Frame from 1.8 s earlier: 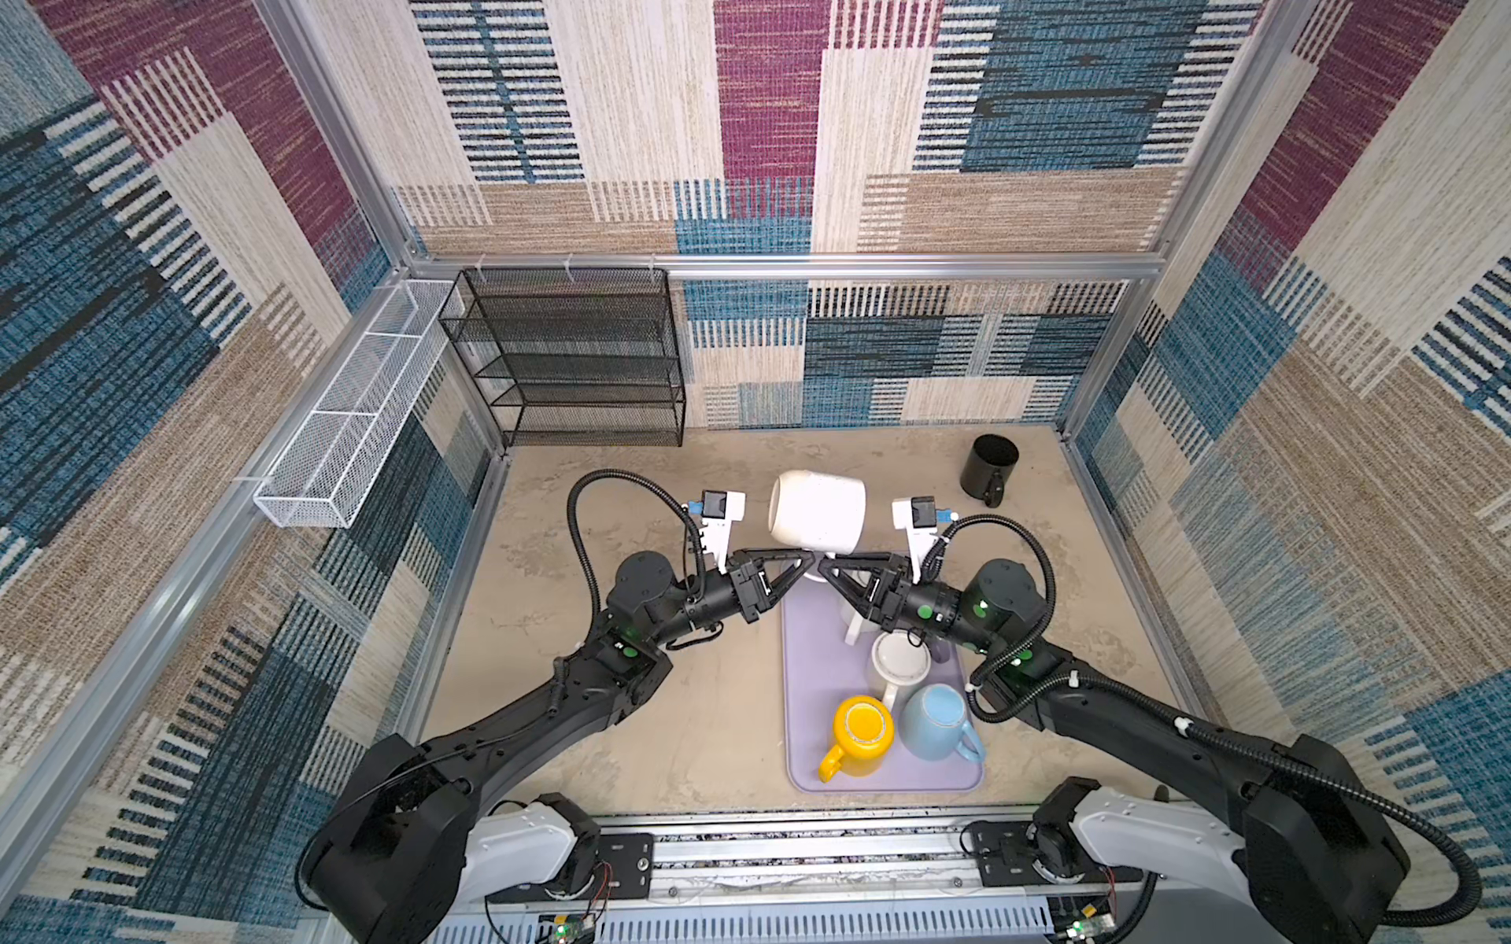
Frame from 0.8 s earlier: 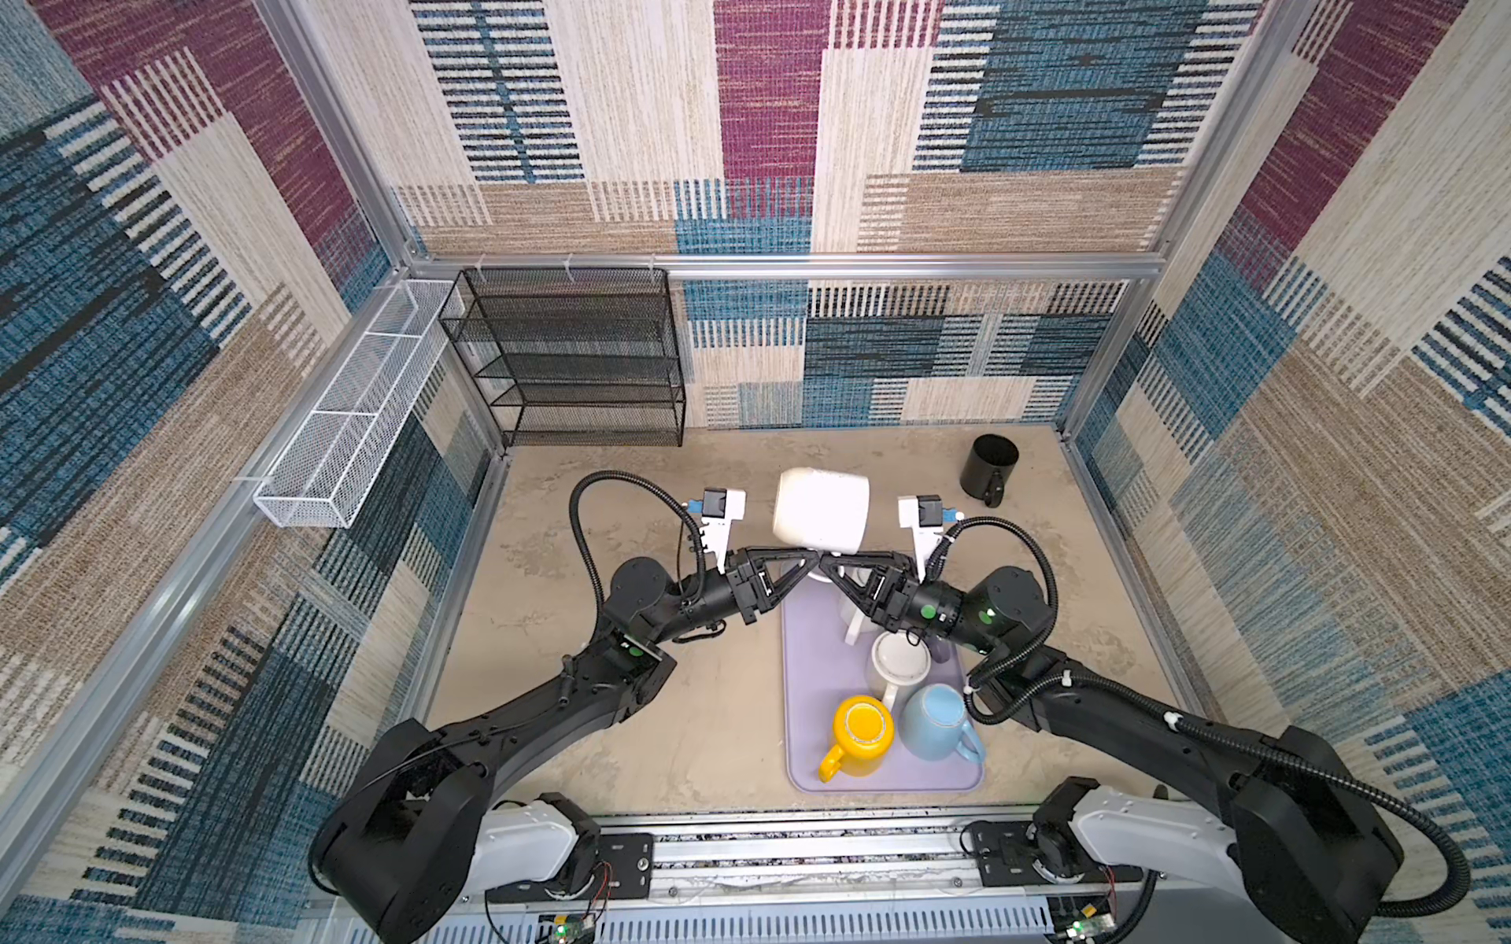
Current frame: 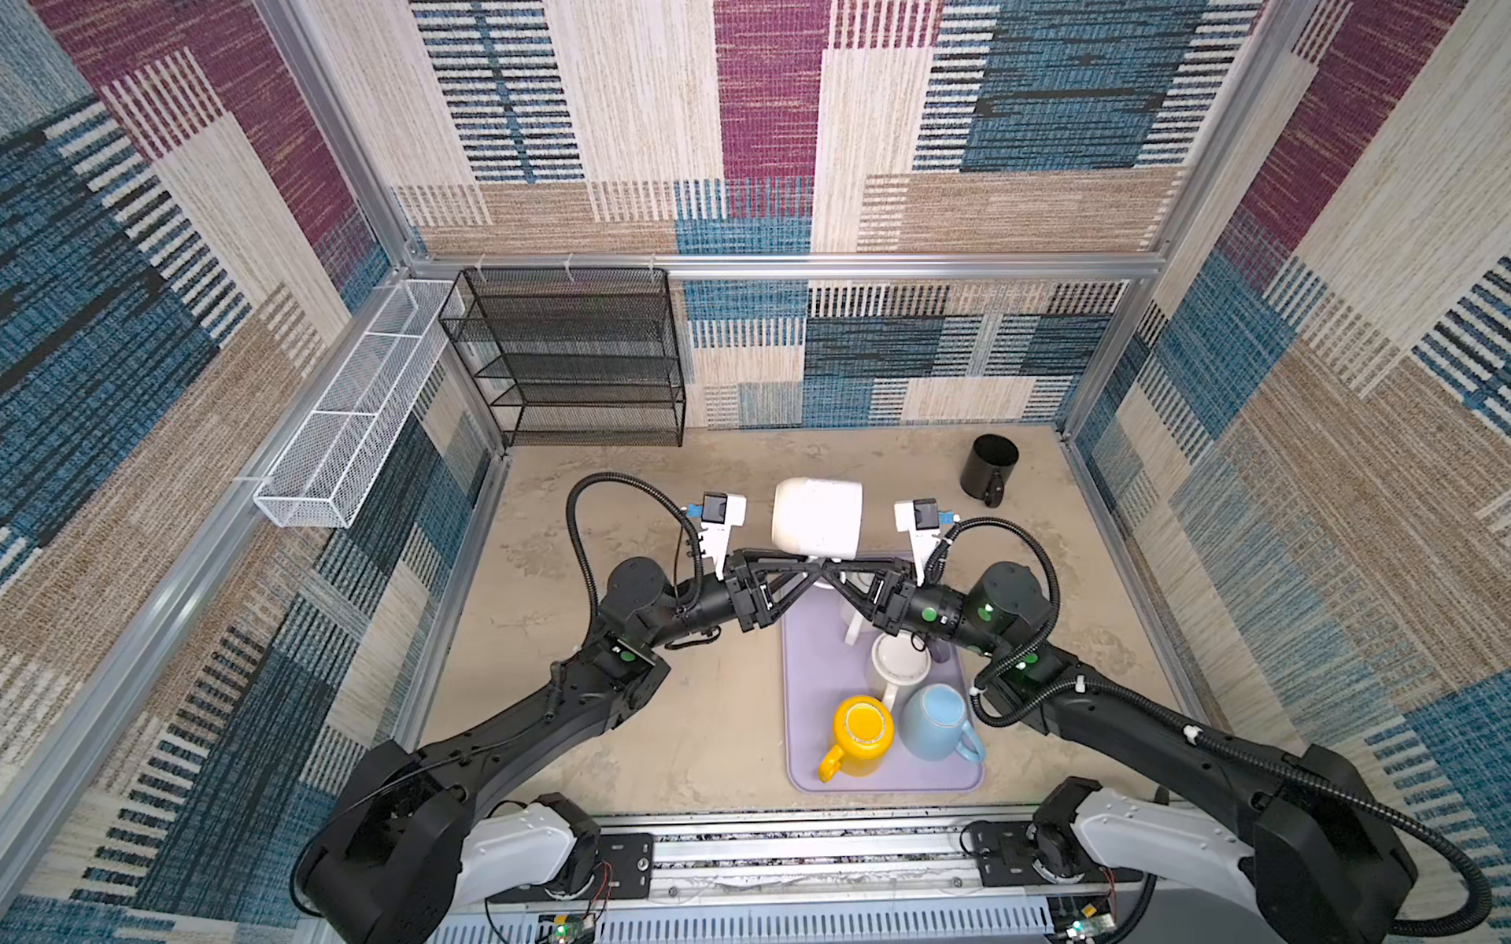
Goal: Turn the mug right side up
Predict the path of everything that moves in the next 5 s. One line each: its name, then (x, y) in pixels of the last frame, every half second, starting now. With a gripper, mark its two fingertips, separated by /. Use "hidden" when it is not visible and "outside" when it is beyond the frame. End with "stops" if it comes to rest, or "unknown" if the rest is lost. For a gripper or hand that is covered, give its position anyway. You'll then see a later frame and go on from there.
plain white mug: (817, 519) (822, 517) (846, 498) (877, 470) (896, 450) (905, 448) (916, 454) (928, 459) (934, 466) stops
robot's left gripper: (809, 558)/(819, 570) (798, 561)/(814, 573) (779, 563)/(802, 574) (767, 568)/(792, 579) (756, 573)/(784, 583) stops
robot's right gripper: (822, 568)/(824, 565) (829, 561)/(833, 559) (849, 544)/(854, 543) (885, 508)/(892, 508) (900, 486)/(910, 486) (909, 478)/(919, 478) (921, 482)/(931, 482) (934, 484)/(944, 483) (938, 490)/(948, 489) stops

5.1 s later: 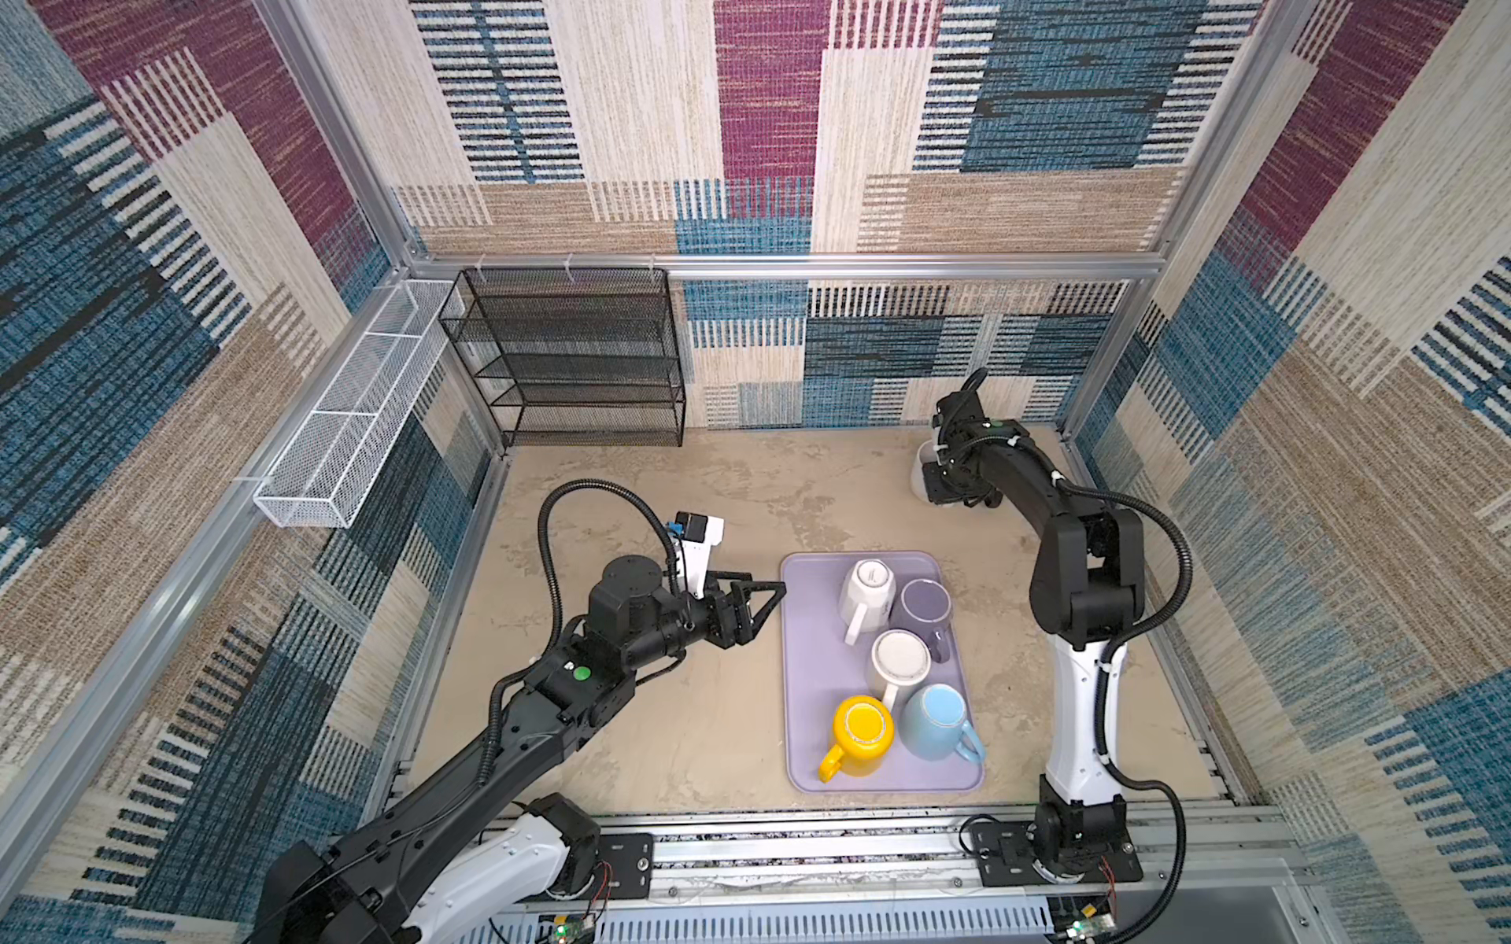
robot's left gripper: (754, 578)/(784, 588) (754, 578)/(784, 588) (754, 578)/(784, 588) (753, 579)/(784, 589) (751, 582)/(784, 591) (776, 604)/(809, 612) (816, 613)/(854, 624) (829, 618)/(870, 636) (838, 616)/(876, 635) stops
robot's right gripper: (944, 493)/(954, 492) (946, 492)/(955, 491) (944, 489)/(960, 486) (945, 477)/(968, 474) (947, 486)/(971, 484) (931, 519)/(951, 518) (928, 536)/(948, 535) stops

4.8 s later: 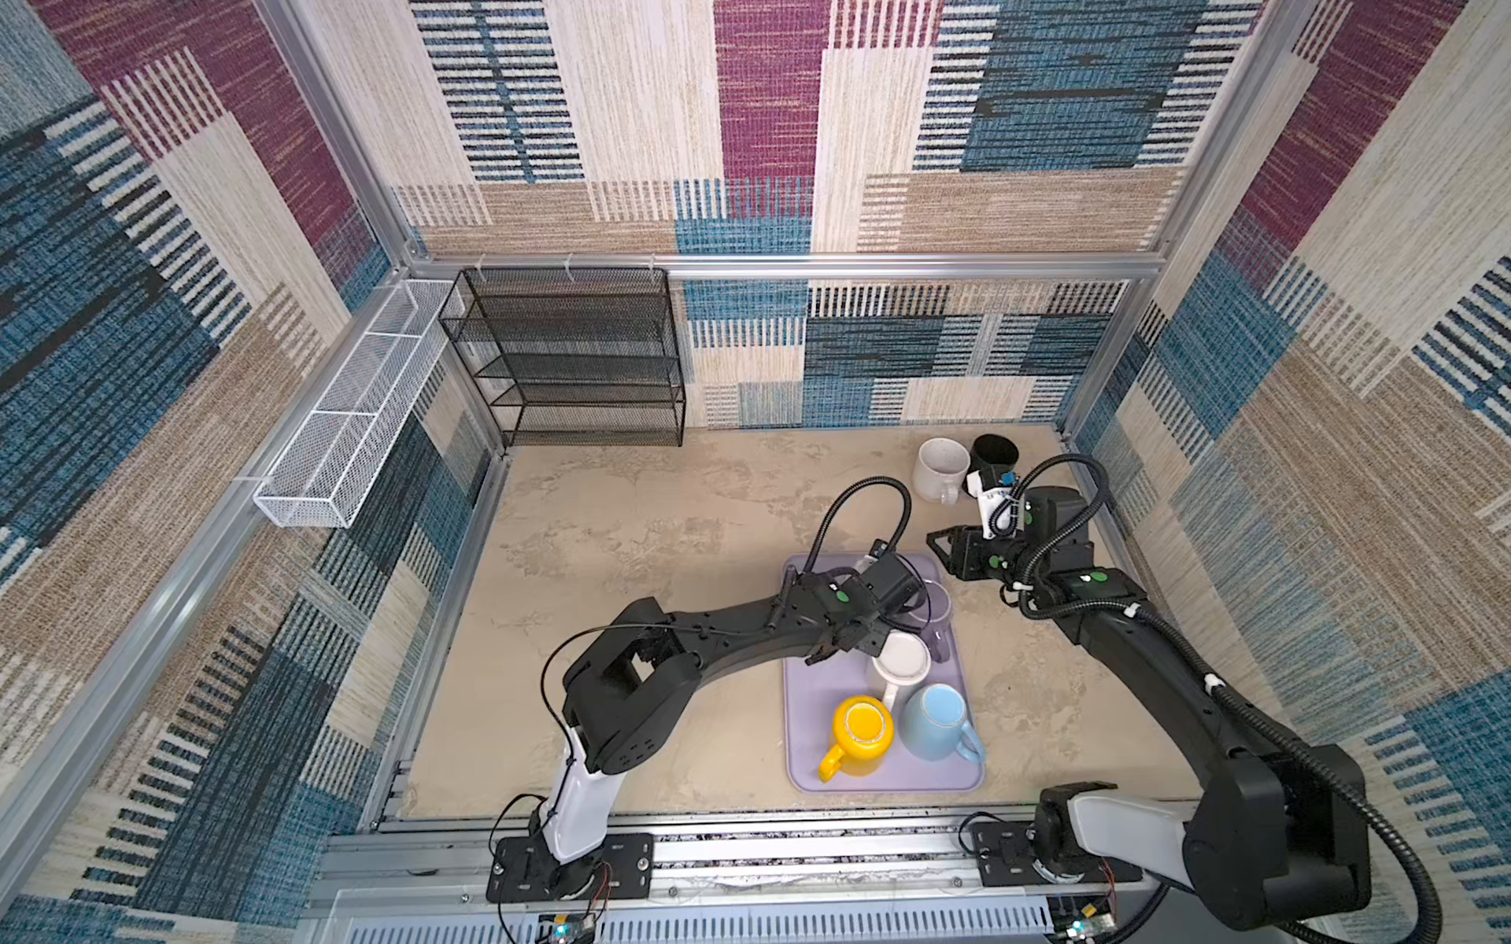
tall white mug with lettering: hidden hidden (866, 595) (866, 595) (866, 595) (862, 593) (855, 590) (812, 585) (798, 578) (785, 572) (774, 559)
robot's left gripper: (846, 612)/(874, 626) (849, 614)/(870, 625) (851, 616)/(868, 625) (852, 618)/(867, 625) (853, 619)/(865, 625) (856, 620)/(863, 623) (838, 617)/(845, 621) (801, 618)/(809, 621) (792, 614)/(800, 615) (776, 604)/(783, 605) (768, 590)/(775, 590)
robot's right gripper: (928, 538)/(949, 538) (929, 538)/(949, 537) (929, 538)/(950, 538) (929, 538)/(950, 538) (929, 538)/(950, 538) (929, 539)/(950, 538) (929, 542)/(950, 541) (928, 544)/(948, 544) (919, 562)/(938, 562) (883, 584)/(899, 582) (854, 594)/(869, 591)

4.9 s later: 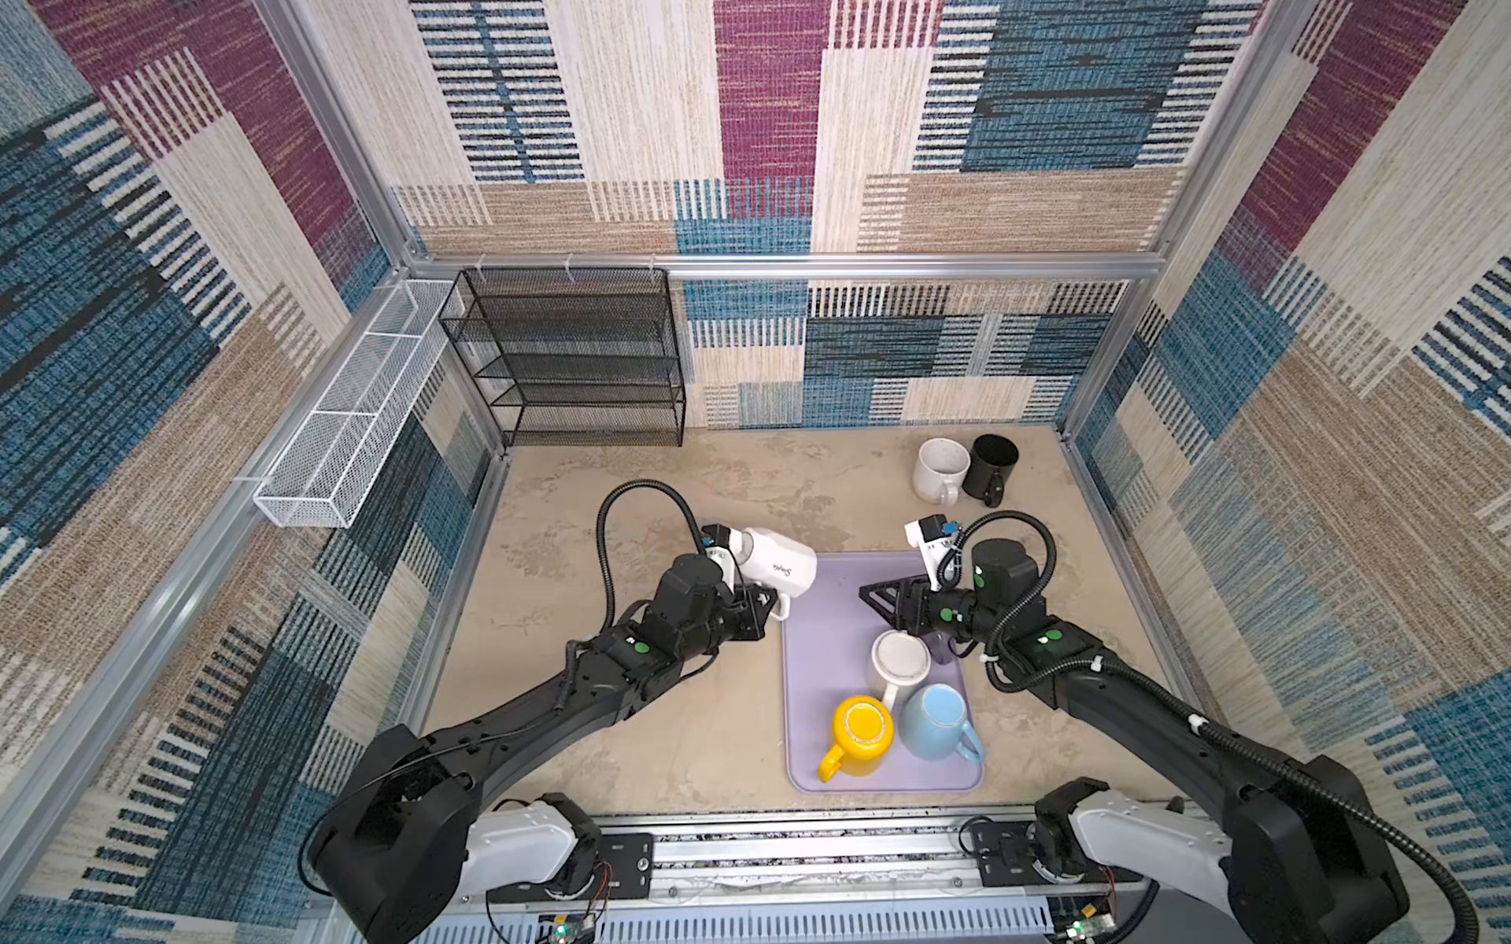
tall white mug with lettering: (772, 562) (779, 552) (787, 543) (795, 539) (802, 535) (806, 532) (810, 530) (815, 530) stops
robot's left gripper: (769, 594)/(775, 594) (775, 584)/(780, 583) (787, 574)/(791, 574) (794, 575)/(798, 576) (805, 571)/(808, 571) (810, 568)/(812, 569) stops
robot's right gripper: (860, 593)/(875, 590) (843, 594)/(856, 591) (828, 595)/(839, 592) (817, 591)/(826, 587) (815, 584)/(821, 580) (815, 580)/(819, 576) (816, 576)/(819, 574) (820, 577)/(822, 575) (825, 581)/(826, 579) stops

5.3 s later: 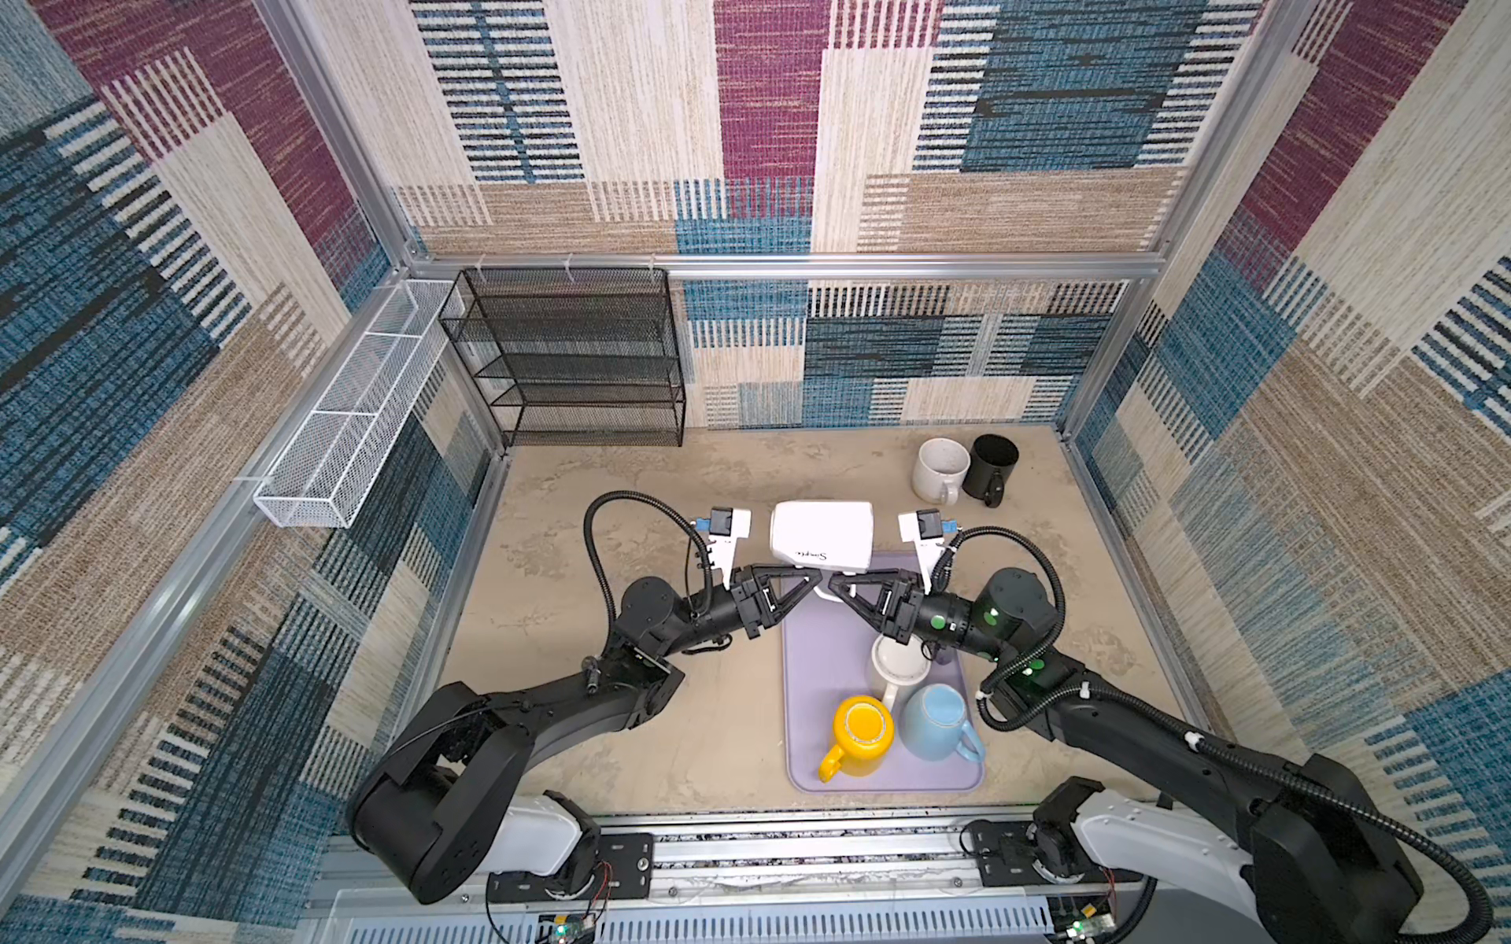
tall white mug with lettering: (822, 536) (819, 531) (820, 529) (821, 529) (820, 531) (828, 526) (833, 518) (837, 492) (868, 452) (876, 434) (876, 437)
robot's left gripper: (818, 572)/(819, 574) (819, 569)/(820, 571) (819, 567)/(820, 569) (820, 567)/(820, 569) (820, 569)/(823, 574) (815, 569)/(820, 575) (792, 568)/(803, 572) (770, 576)/(784, 579) (762, 583)/(778, 585) (768, 589)/(784, 593) (768, 596)/(783, 600)
robot's right gripper: (830, 583)/(831, 580) (827, 573)/(829, 570) (827, 571)/(828, 568) (829, 572)/(830, 569) (831, 571)/(832, 569) (837, 570)/(838, 568) (839, 562)/(842, 560) (841, 531)/(846, 529) (874, 484)/(882, 484) (876, 459)/(885, 459) (876, 459)/(885, 459)

